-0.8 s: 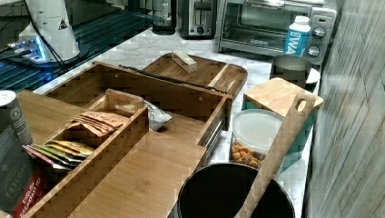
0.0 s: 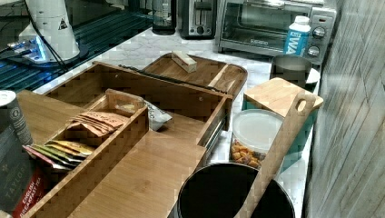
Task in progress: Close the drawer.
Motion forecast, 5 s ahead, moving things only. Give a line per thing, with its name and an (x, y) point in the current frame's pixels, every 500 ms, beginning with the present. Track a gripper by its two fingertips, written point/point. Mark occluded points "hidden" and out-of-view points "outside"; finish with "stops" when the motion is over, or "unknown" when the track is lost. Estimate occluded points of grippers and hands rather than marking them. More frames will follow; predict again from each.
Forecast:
wooden drawer with black handle: (137, 113) (137, 113) (137, 113) (137, 113) (137, 113) (137, 113) (136, 115) (131, 118) (112, 135) (91, 154) (81, 164)
robot gripper: outside outside (192, 65)/(196, 66) (191, 68)/(196, 69) (191, 73)/(195, 74) (190, 78)/(195, 79) (183, 83)/(188, 83) (166, 86)/(171, 87) (150, 98)/(155, 100) (135, 111)/(141, 113) (125, 115)/(131, 117)

